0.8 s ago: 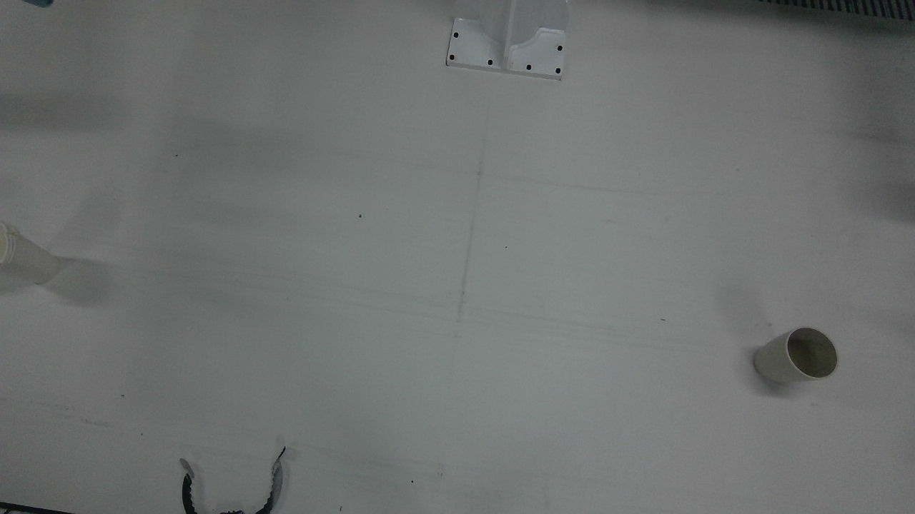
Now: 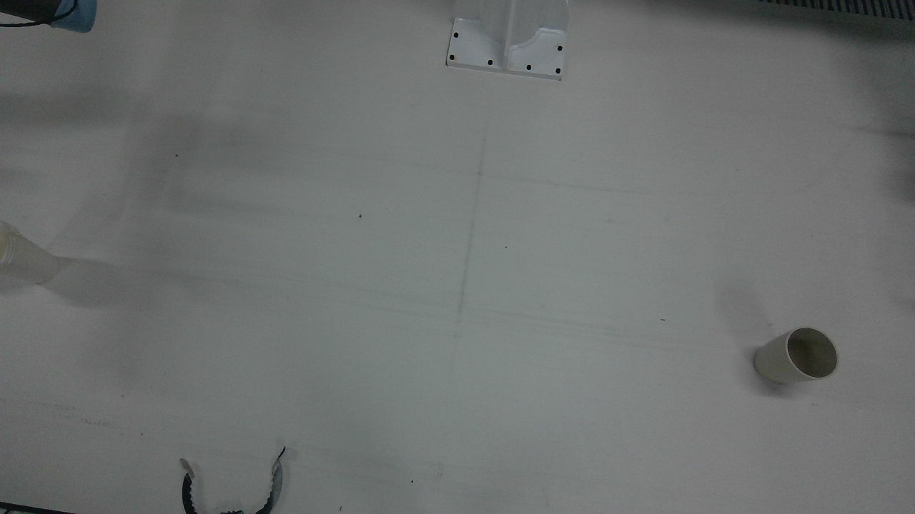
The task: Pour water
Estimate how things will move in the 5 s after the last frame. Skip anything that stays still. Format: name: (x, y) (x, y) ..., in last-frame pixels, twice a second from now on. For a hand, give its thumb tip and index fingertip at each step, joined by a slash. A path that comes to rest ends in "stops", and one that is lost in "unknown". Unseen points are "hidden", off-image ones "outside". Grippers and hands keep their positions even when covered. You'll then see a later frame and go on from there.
right robot hand: outside outside (909, 293)/(914, 413) (870, 288)/(895, 413) (830, 291)/(862, 416) (806, 299)/(836, 410) (790, 309)/(815, 396) (773, 318)/(794, 382) (773, 332)/(801, 377) (776, 334)/(802, 375) (779, 336)/(801, 372)

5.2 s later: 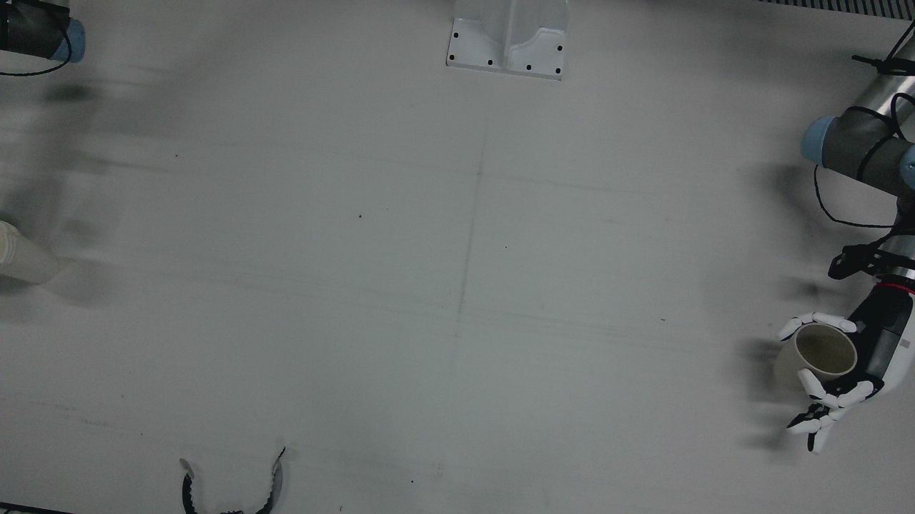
beige cup: (815, 356) (814, 354) (813, 353) (812, 351) (694, 314) (576, 277) (457, 240) (439, 235) (460, 241) (555, 271) (662, 305)
white stacked paper cups: (21, 254) (19, 252) (16, 250) (13, 248) (79, 224) (144, 200) (210, 176) (325, 176) (339, 166) (260, 153) hidden
left robot hand: outside outside outside (39, 231)/(31, 281) (105, 206)/(108, 264) (171, 181)/(184, 247) (237, 156)/(260, 230) (339, 151)/(364, 239) (350, 141)/(363, 235) (277, 130)/(273, 221) outside
right robot hand: (781, 337)/(801, 371) (778, 336)/(799, 370) (776, 334)/(798, 369) (773, 333)/(796, 368) (669, 291)/(673, 329) (565, 249)/(550, 290) (460, 207)/(427, 251) (443, 197)/(405, 244) (453, 207)/(426, 253) (530, 247)/(528, 287) (634, 283)/(642, 322)

